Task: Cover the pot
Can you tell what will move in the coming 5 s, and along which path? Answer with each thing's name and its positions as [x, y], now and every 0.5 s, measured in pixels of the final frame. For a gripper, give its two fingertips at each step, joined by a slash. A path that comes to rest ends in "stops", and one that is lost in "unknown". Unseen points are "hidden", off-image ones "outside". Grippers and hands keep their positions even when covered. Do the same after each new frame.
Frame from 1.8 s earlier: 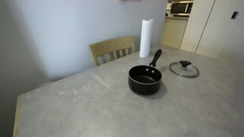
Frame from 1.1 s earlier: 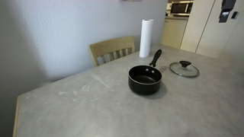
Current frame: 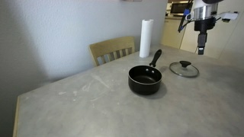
glass lid with black knob: [185, 69] [185, 69] [185, 69] [185, 69] [185, 69] [184, 68] [184, 66] [184, 63] [183, 57] [180, 49] [173, 49]
gripper: [202, 49]/[201, 54] [192, 49]/[190, 54] [186, 53]/[183, 57] [185, 56]/[185, 61] [184, 60]/[185, 65] [184, 63]/[185, 68] [183, 65]/[183, 67] [183, 63]/[183, 65] [182, 53]/[181, 55] [180, 44]/[179, 47] [173, 44]/[172, 47]

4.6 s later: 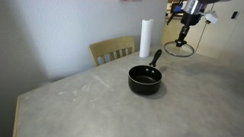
glass lid with black knob: [179, 48] [172, 49] [166, 49] [154, 57] [149, 63] [147, 66] [146, 68] [139, 72] [138, 72] [141, 71] [144, 71]
black saucepan: [145, 78] [145, 78] [145, 78] [145, 78] [145, 78] [145, 78] [145, 78] [140, 79] [140, 77] [142, 76] [144, 76]
gripper: [179, 44]/[178, 46] [171, 44]/[170, 47] [165, 44]/[164, 47] [154, 51]/[152, 54] [149, 56]/[146, 60] [147, 59]/[144, 62] [147, 62]/[143, 64] [140, 66]/[136, 69] [139, 66]/[134, 69] [146, 66]/[142, 68] [148, 66]/[142, 69]

